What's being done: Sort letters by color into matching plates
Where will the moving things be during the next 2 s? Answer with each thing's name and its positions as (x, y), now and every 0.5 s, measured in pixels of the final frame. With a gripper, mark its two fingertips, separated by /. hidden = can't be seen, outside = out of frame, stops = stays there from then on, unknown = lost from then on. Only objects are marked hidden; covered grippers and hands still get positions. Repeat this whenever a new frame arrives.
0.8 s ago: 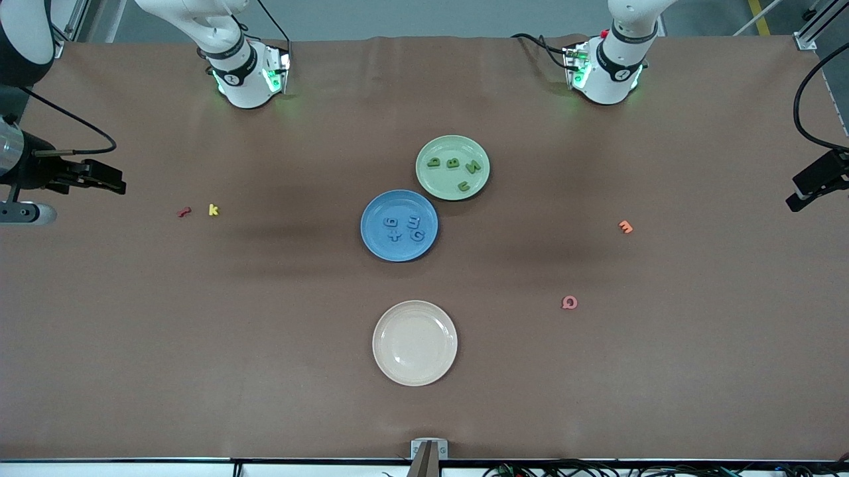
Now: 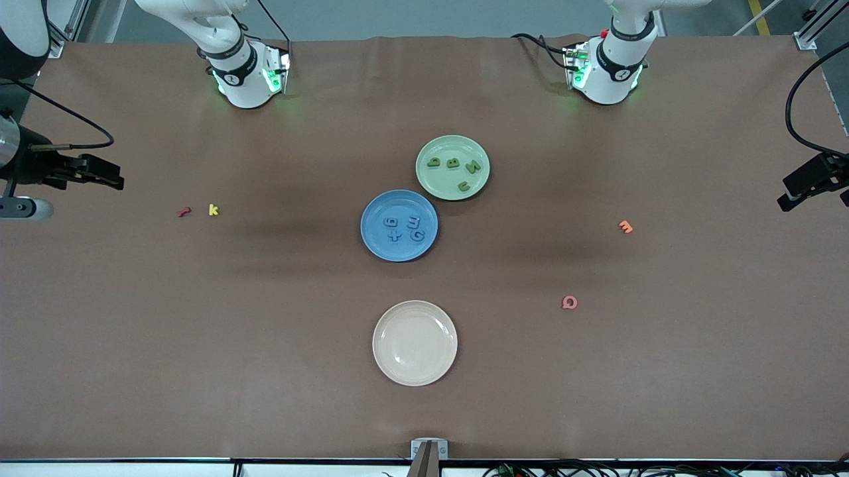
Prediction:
robot's left gripper: (784, 208)/(842, 203) (781, 204)/(839, 199) (780, 193)/(836, 187) stops
robot's right gripper: (69, 185)/(121, 185) (54, 174)/(108, 178) (53, 170)/(107, 174) (51, 144)/(105, 147) (46, 140)/(101, 144)

